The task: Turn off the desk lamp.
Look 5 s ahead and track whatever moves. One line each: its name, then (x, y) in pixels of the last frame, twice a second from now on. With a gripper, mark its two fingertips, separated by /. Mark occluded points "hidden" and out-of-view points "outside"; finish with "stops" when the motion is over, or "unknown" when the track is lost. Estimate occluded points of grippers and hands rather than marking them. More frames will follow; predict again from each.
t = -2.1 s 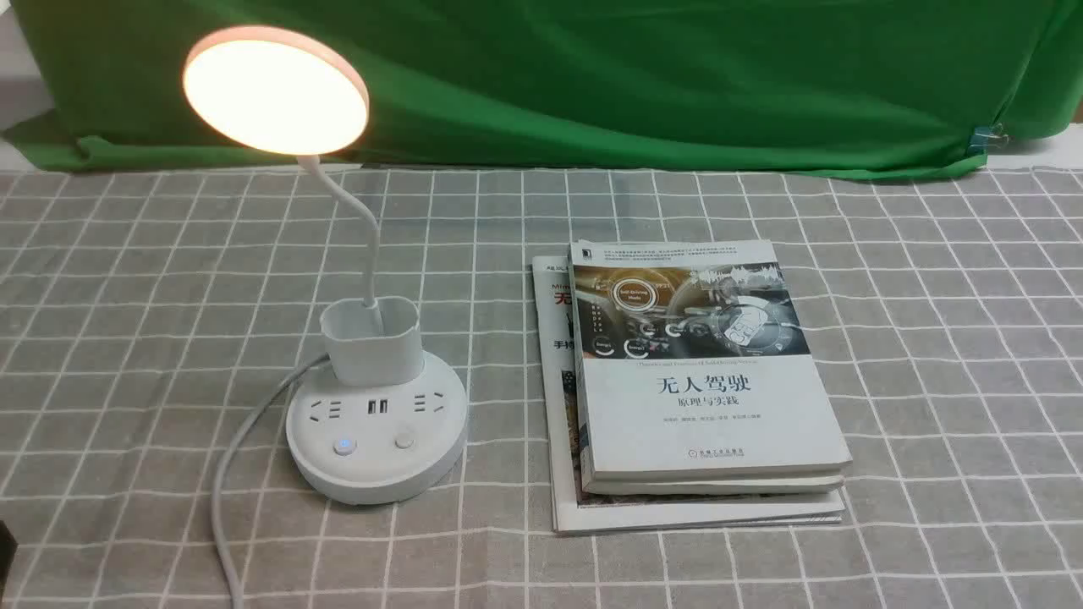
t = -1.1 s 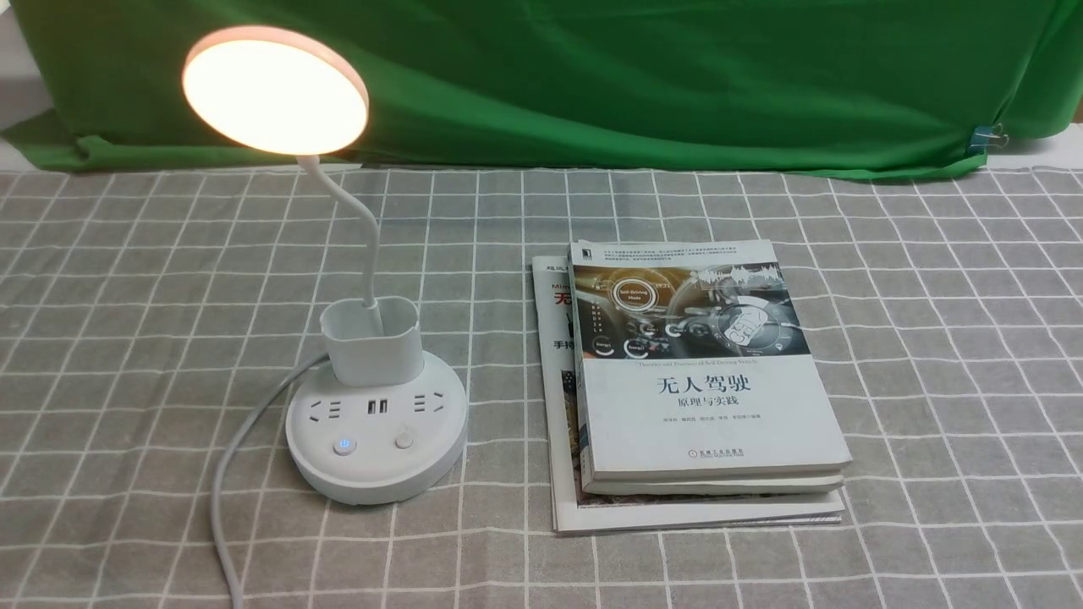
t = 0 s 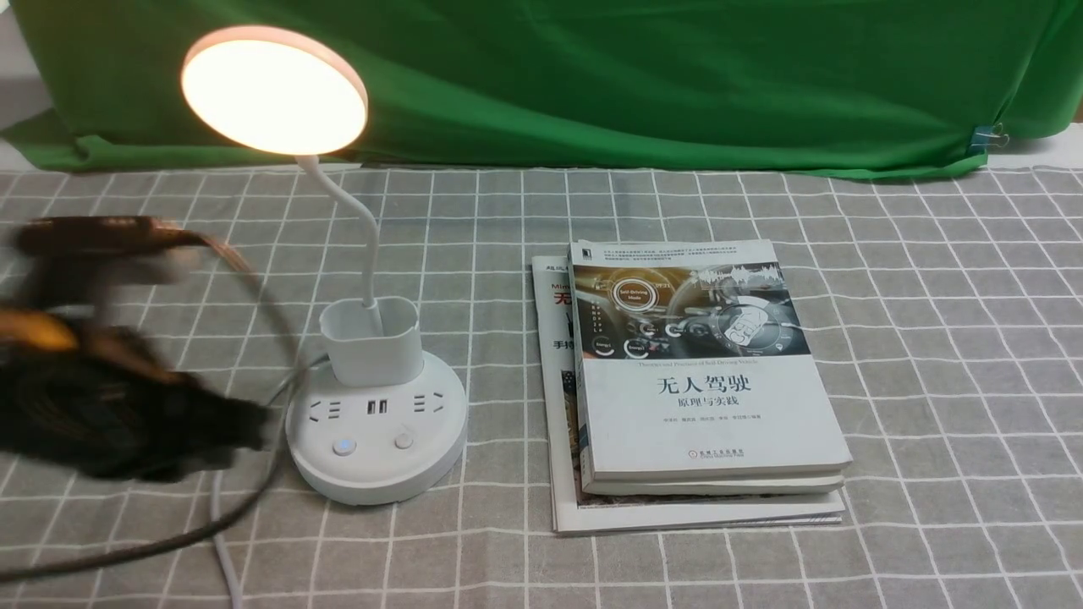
white desk lamp: (335, 271) (335, 271) (336, 271) (339, 268) (348, 264) stops
robot's left gripper: (229, 443)/(231, 444) (410, 436)/(411, 437) (419, 427)/(420, 427) (426, 440)/(428, 441) (426, 418)/(427, 419) (437, 436)/(438, 436) (447, 417)/(448, 417) (436, 430)/(438, 430) (431, 416)/(432, 416) (333, 455)/(334, 455) (238, 515)/(241, 516)

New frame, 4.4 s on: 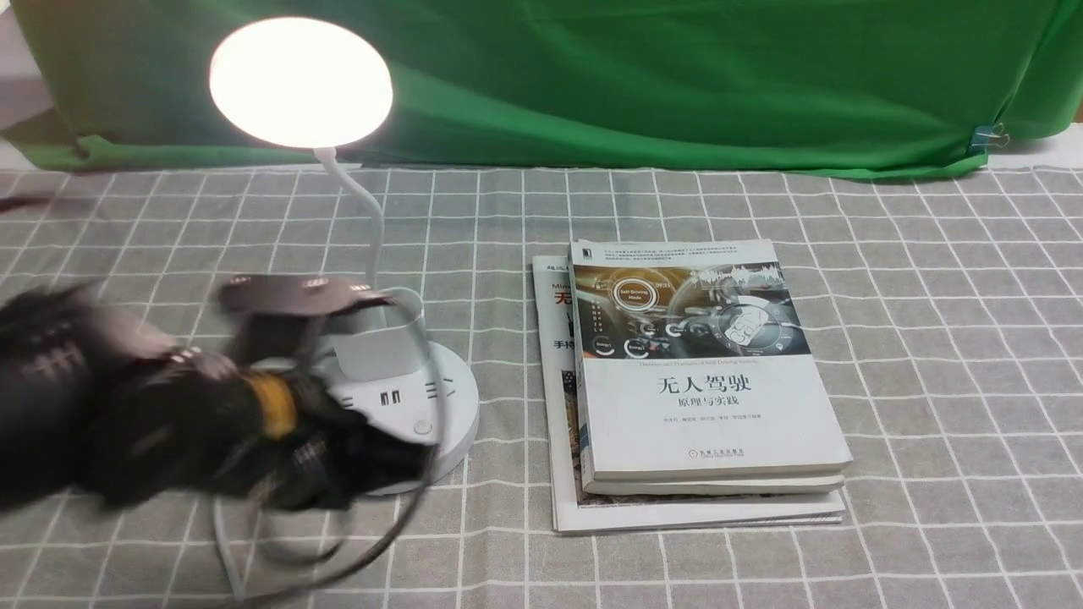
robot's left gripper: (372, 466)/(374, 466) (248, 496)/(251, 496) (236, 514)/(239, 516) (26, 483)/(28, 483) outside outside outside outside outside outside outside

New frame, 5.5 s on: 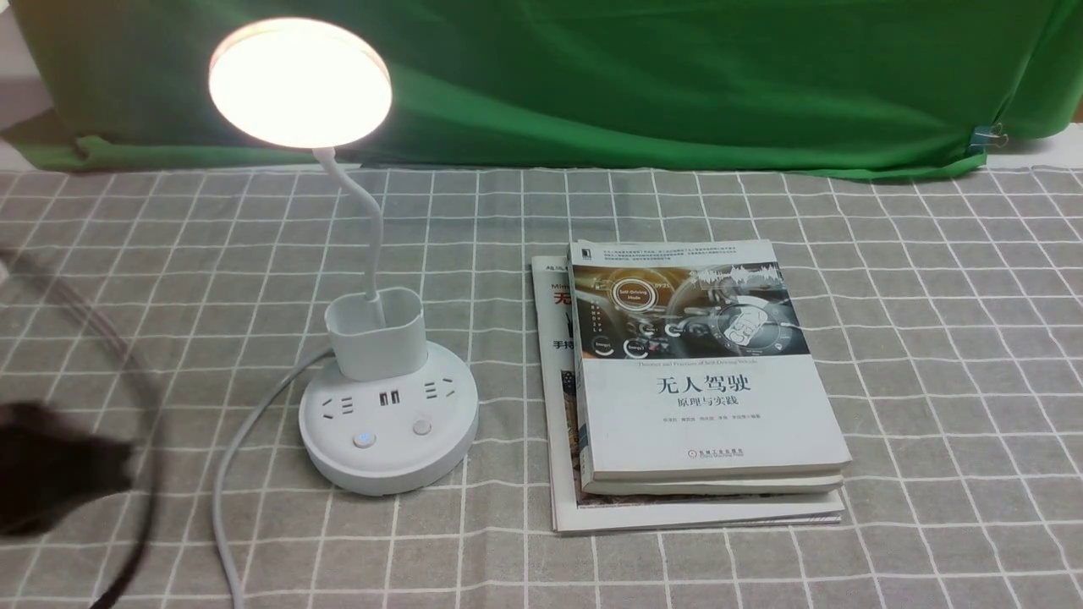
robot's left gripper: (109, 462)/(111, 462) (404, 460)/(404, 460) (438, 426)/(438, 426) (441, 421)/(441, 421) (444, 416)/(444, 416) (436, 422)/(436, 422) (411, 413)/(411, 413) (305, 415)/(305, 415) (249, 516)/(249, 516) (16, 469)/(16, 469) outside

